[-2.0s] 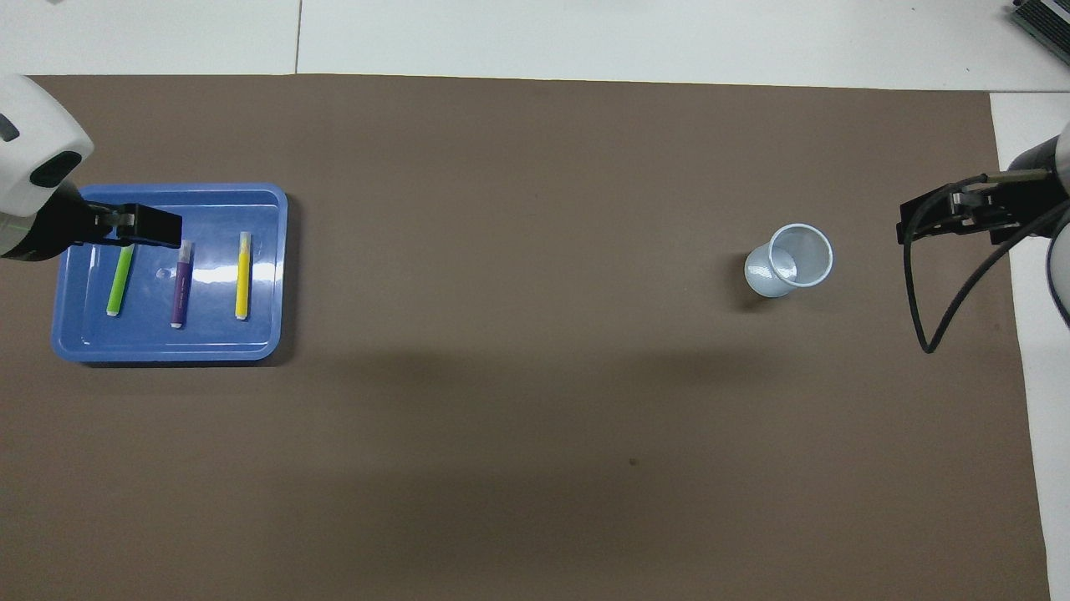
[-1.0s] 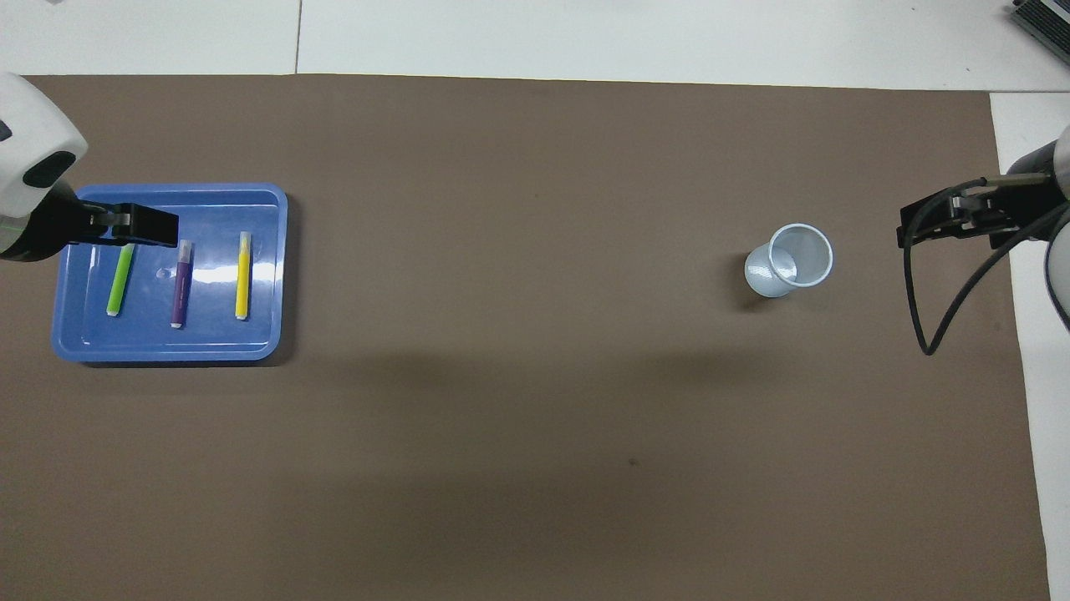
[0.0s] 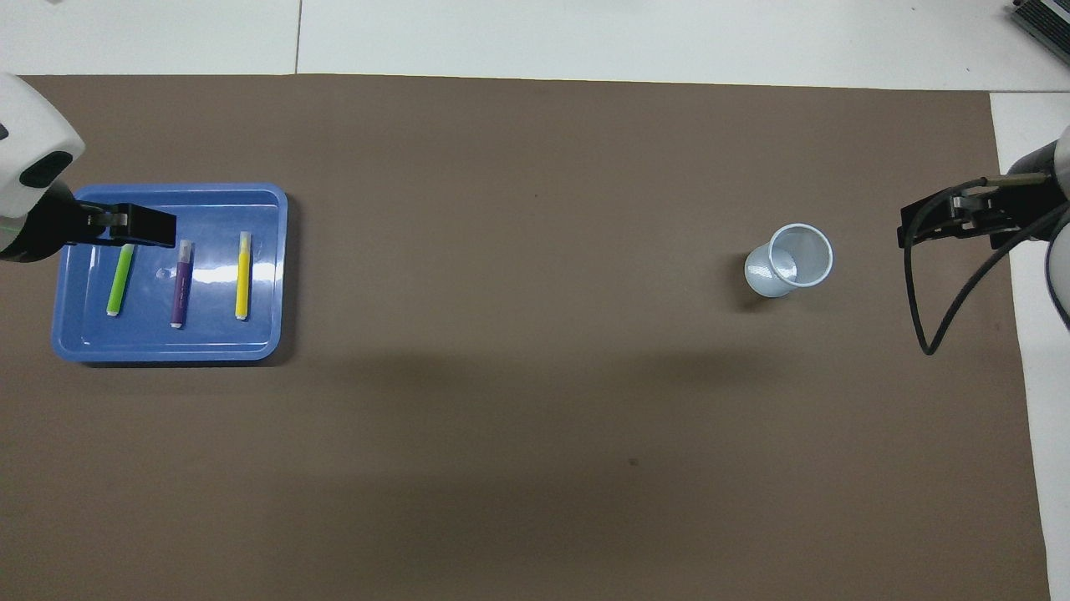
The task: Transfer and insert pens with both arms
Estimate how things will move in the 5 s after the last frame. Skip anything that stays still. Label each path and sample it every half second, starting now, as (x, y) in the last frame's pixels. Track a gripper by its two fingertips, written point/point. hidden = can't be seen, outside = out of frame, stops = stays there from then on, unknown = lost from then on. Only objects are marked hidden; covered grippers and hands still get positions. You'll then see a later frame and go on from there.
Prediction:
robot's left gripper: (167, 235)/(74, 233) (158, 234)/(65, 233) (134, 232)/(38, 234) (129, 227)/(37, 226) (117, 228)/(23, 221) (122, 244)/(31, 240) (142, 252)/(60, 268) (185, 238)/(112, 249) (206, 230)/(137, 233) (238, 241)/(179, 242) (246, 246)/(190, 246)
robot's right gripper: (993, 239)/(906, 239) (992, 239)/(904, 239) (995, 239)/(907, 239) (988, 239)/(900, 239) (987, 239)/(900, 239) (988, 239)/(899, 239) (983, 254)/(893, 257) stops

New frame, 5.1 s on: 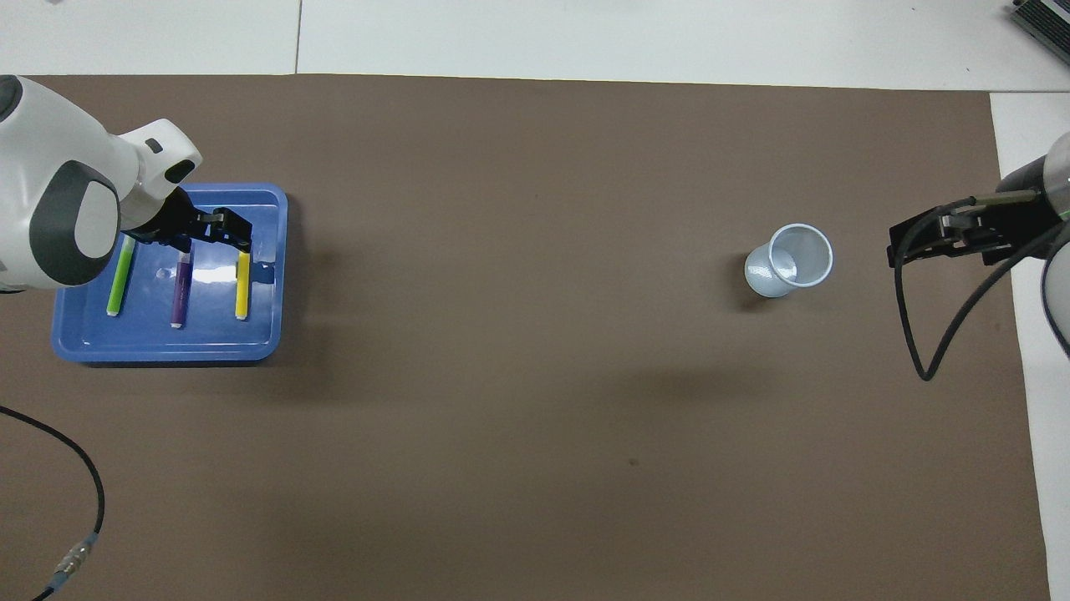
yellow pen: (242, 275) (242, 275) (242, 275) (242, 275) (242, 275) (242, 275) (238, 273) (225, 269) (227, 278) (255, 289) (304, 295)
robot's left gripper: (246, 247)/(191, 248) (259, 267)/(210, 267) (257, 269)/(214, 268) (258, 268)/(222, 268) (256, 268)/(226, 268) (255, 268)/(228, 268) (247, 268)/(237, 268) (224, 259)/(214, 259) (228, 271)/(219, 275) (262, 284)/(254, 291) (319, 286)/(313, 296)
robot's right gripper: (985, 255)/(896, 258) (985, 255)/(896, 258) (985, 255)/(896, 258) (985, 255)/(896, 258) (985, 255)/(896, 258) (985, 255)/(896, 258) (987, 255)/(897, 257) (986, 261)/(896, 263) (923, 275)/(840, 280) (790, 270)/(717, 268) (672, 272)/(608, 242)

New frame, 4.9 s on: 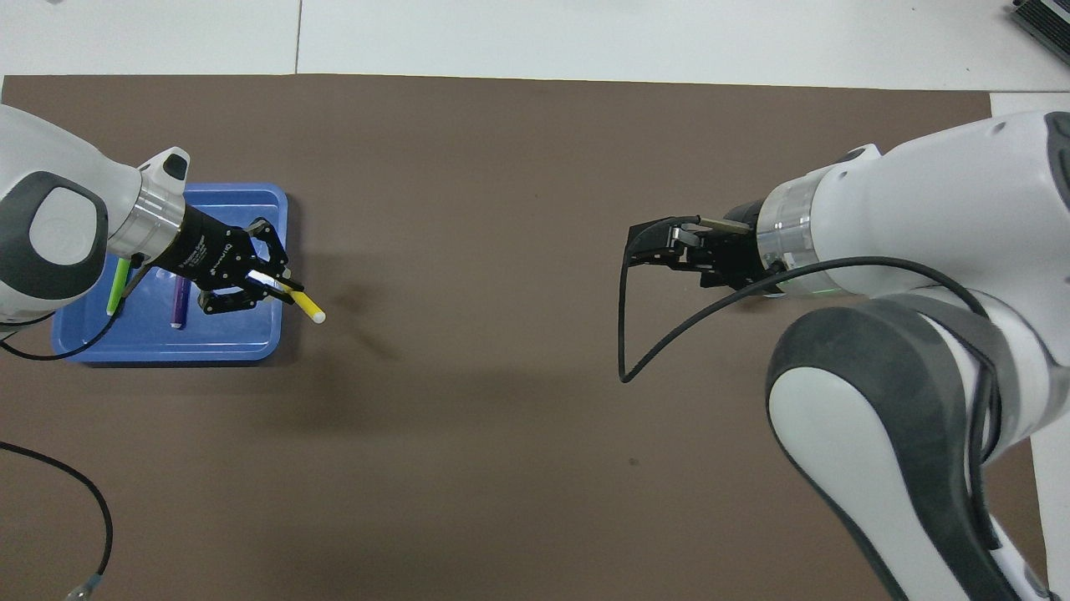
yellow pen: (286, 296) (346, 292) (404, 302) (446, 305) (453, 306) (453, 311) (454, 311) (454, 312) (456, 313) (461, 309) (473, 292)
robot's left gripper: (300, 286)/(294, 295) (352, 285)/(348, 295) (406, 296)/(403, 307) (446, 298)/(443, 309) (450, 298)/(448, 309) stops
robot's right gripper: (693, 277)/(624, 256) (613, 267)/(552, 235) (540, 275)/(490, 252) (499, 290)/(453, 274) (494, 291)/(456, 277) (480, 287)/(470, 283) (476, 285)/(475, 284) (495, 291)/(458, 278) (493, 292)/(453, 278) (480, 301)/(443, 290) (476, 298)/(451, 290)

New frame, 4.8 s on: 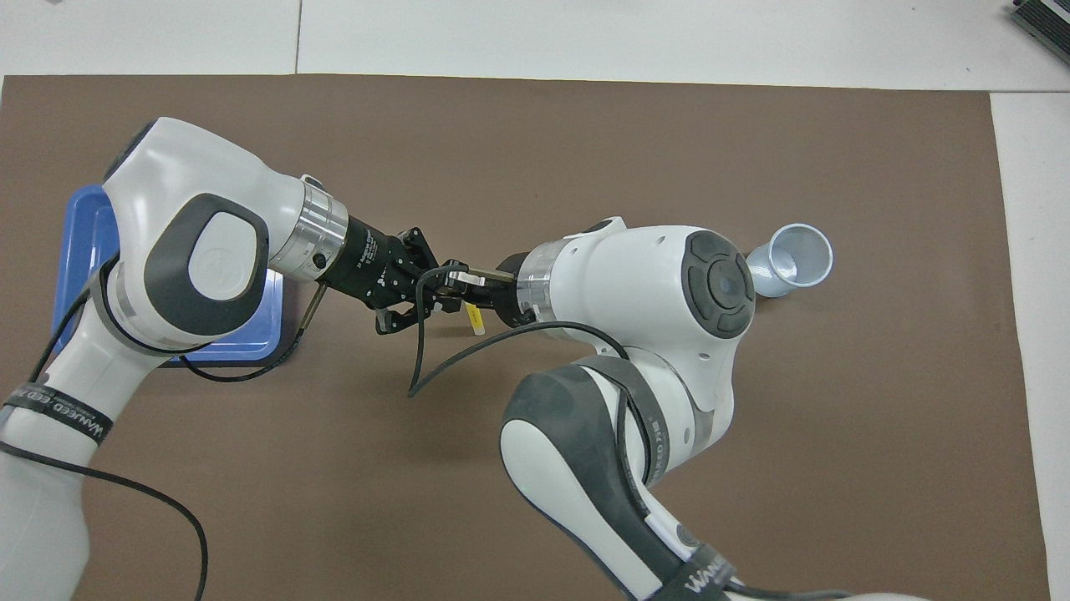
yellow pen: (468, 297) (483, 280) (482, 279) (481, 279) (481, 279) (481, 279) (481, 279) (482, 279) (481, 279) (480, 277) (485, 270)
robot's left gripper: (453, 304)/(452, 304) (452, 304)/(452, 305) (449, 304)/(449, 305) (402, 314)/(402, 314) (374, 303)/(374, 304) (316, 276)/(315, 276) (281, 242)/(274, 254) (238, 229)/(198, 259) (214, 219)/(158, 234) (199, 211)/(138, 216) (186, 214)/(126, 213)
robot's right gripper: (480, 300)/(445, 289) (487, 293)/(461, 287) (564, 270)/(537, 269) (597, 254)/(575, 249) (560, 236)/(537, 227) (527, 229)/(496, 218) (496, 245)/(467, 235) (498, 249)/(475, 243) (493, 248)/(480, 245) (494, 244)/(481, 242) (563, 193)/(549, 193)

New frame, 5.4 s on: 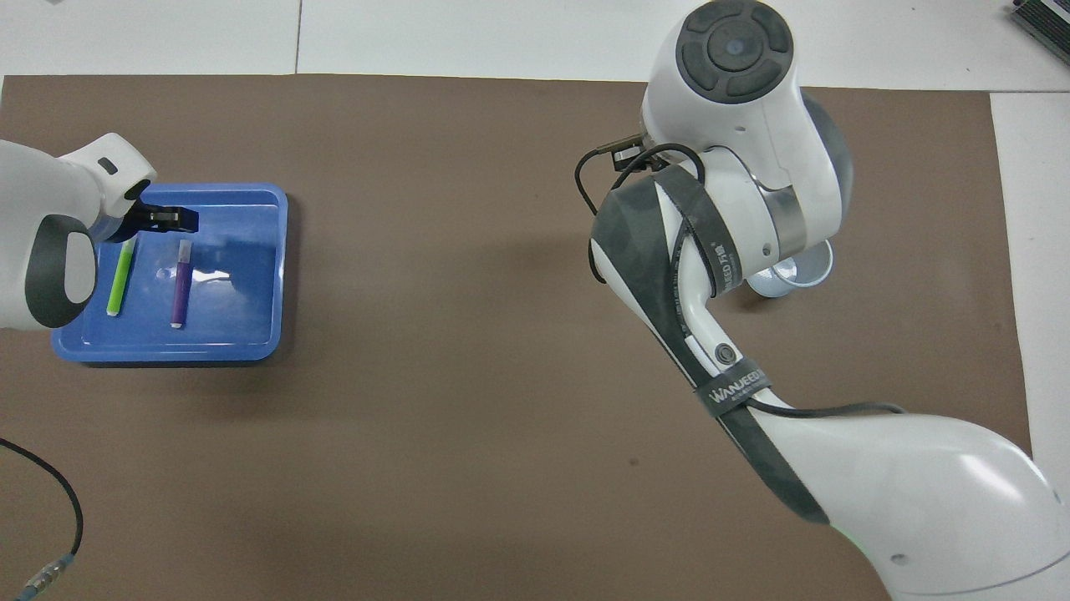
yellow pen: hidden hidden hidden (823, 233) hidden hidden (800, 165) (790, 182) (787, 198) (786, 211) (786, 222)
purple pen: (181, 284) (181, 284) (181, 284) (181, 284) (180, 284) (181, 284) (189, 285) (202, 289) (219, 293) (240, 290) (260, 287)
robot's left gripper: (188, 224)/(135, 222) (188, 250)/(142, 249) (187, 267)/(148, 265) (189, 269)/(153, 268) (187, 270)/(166, 269) (185, 270)/(174, 269) (197, 269)/(186, 270) (210, 279)/(201, 283) (230, 281)/(222, 289) (250, 282)/(243, 291) (271, 278)/(266, 289)
robot's right gripper: (674, 159)/(658, 163) (772, 156)/(755, 163) (815, 148)/(800, 155) (809, 189)/(792, 193) (881, 148)/(863, 151) (843, 109)/(825, 112) (805, 121)/(788, 124) (797, 147)/(781, 149) (799, 164)/(783, 166) (797, 178)/(781, 180) (797, 183)/(781, 185)

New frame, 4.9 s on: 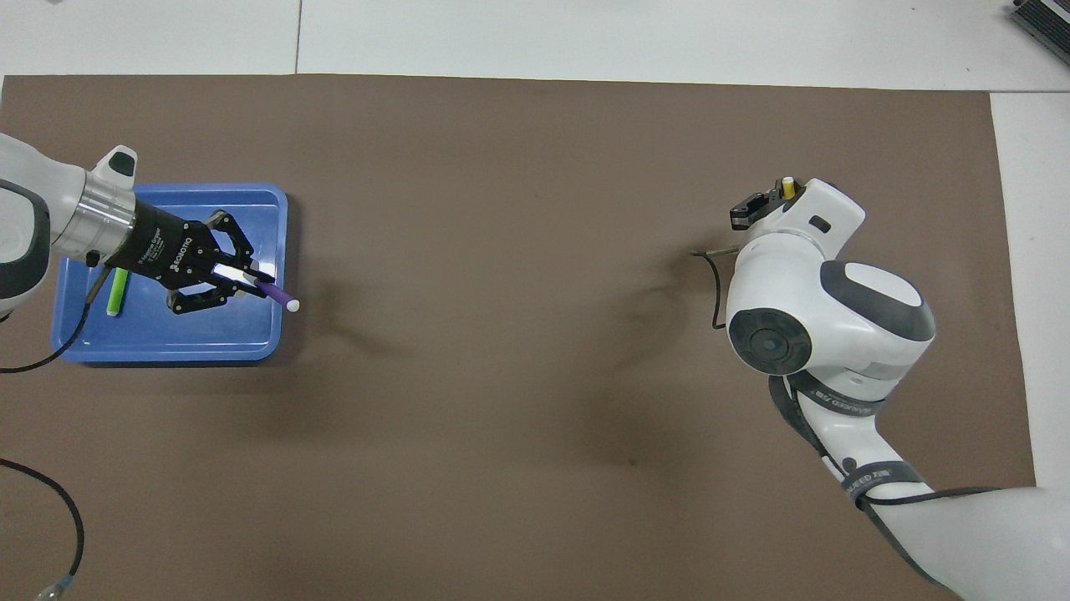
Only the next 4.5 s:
yellow pen: (786, 222) hidden hidden (787, 260) (787, 260) (787, 260) (787, 260) hidden hidden hidden
purple pen: (257, 287) (274, 284) (331, 281) (393, 285) (431, 273) (455, 275) (455, 274) (455, 274) (462, 277) (474, 278)
robot's left gripper: (269, 279)/(263, 289) (293, 277)/(288, 288) (338, 274)/(335, 286) (399, 278)/(397, 290) (426, 269)/(425, 281) (446, 273)/(444, 285) (444, 271)/(443, 284) (444, 270)/(443, 283) (458, 279)/(457, 292) (461, 276)/(460, 288)
robot's right gripper: (797, 183)/(781, 185) (812, 182)/(767, 188) (834, 172)/(759, 180) (841, 153)/(755, 163) (806, 204)/(726, 207) (748, 221)/(676, 223) (672, 206)/(607, 195) (577, 201)/(516, 172) (528, 225)/(476, 194) (537, 244)/(487, 220)

